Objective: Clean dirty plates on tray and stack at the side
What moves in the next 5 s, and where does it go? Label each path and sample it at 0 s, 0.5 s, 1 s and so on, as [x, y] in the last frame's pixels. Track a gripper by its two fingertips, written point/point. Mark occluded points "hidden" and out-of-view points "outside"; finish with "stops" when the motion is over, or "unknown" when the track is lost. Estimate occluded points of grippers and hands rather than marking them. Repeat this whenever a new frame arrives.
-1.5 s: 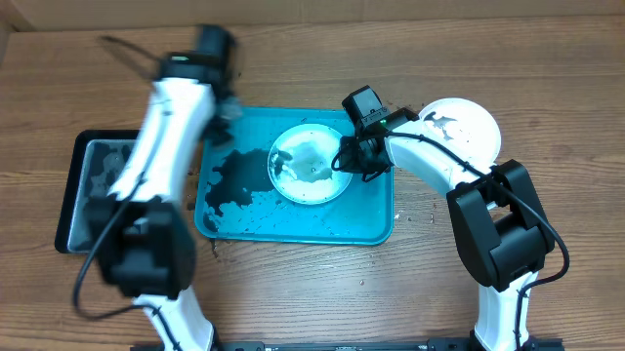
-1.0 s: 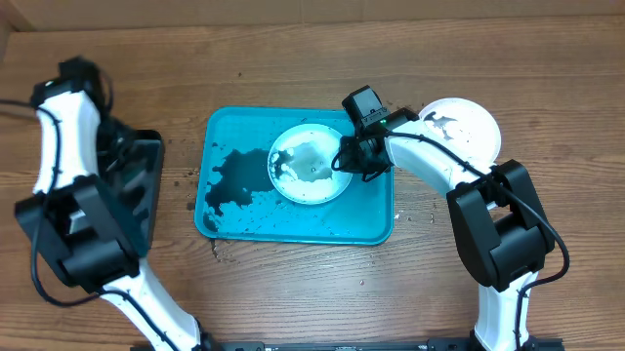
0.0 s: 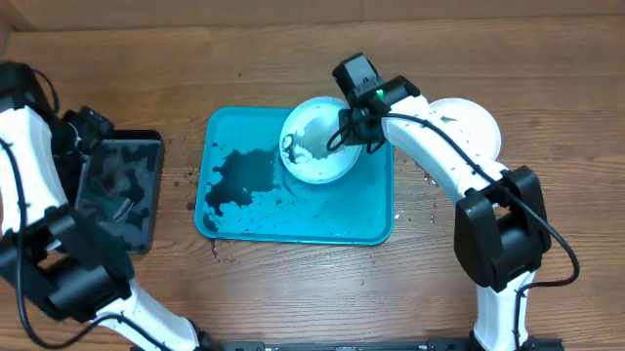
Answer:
light blue plate: [320, 139] [303, 135] [285, 130] [273, 132] [287, 134] [376, 118] [466, 112] [456, 136] stops
robot's right gripper: [363, 135]/[363, 135] [309, 99]/[309, 99] [284, 104]/[284, 104] [284, 104]/[284, 104] [307, 129]/[307, 129] [458, 98]/[458, 98] [517, 138]/[517, 138] [477, 136]/[499, 148] [434, 123]/[468, 131] [415, 151]/[462, 158] [418, 156]/[465, 163]

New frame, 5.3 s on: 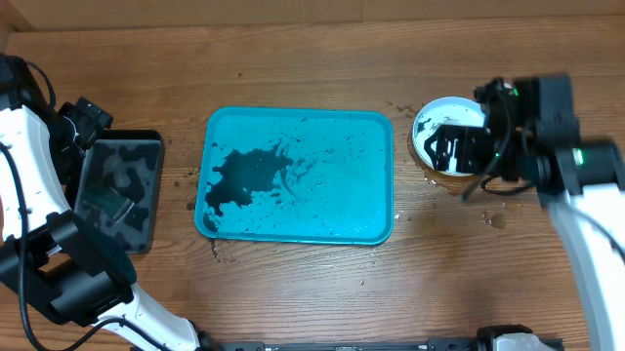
robot's left gripper: [77, 169]/[106, 128] [78, 169]/[107, 128] [78, 169]/[107, 128] [78, 169]/[106, 128] [78, 169]/[106, 128] [78, 169]/[106, 128] [78, 169]/[106, 128] [78, 169]/[106, 128] [90, 189]/[122, 149] [124, 171]/[173, 151] [161, 190]/[212, 186]
robot's right gripper: [425, 146]/[474, 147] [430, 177]/[479, 166] [431, 203]/[480, 186] [438, 203]/[489, 189] [452, 200]/[505, 196] [451, 201]/[505, 195] stops

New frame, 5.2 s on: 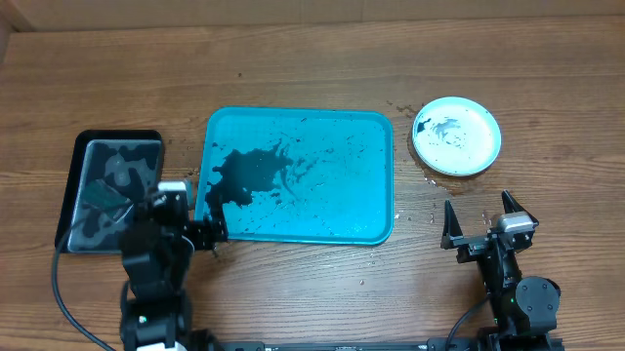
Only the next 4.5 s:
robot's left gripper: [167, 195]/[217, 193] [179, 207]/[229, 209] [177, 206]/[230, 208] stops

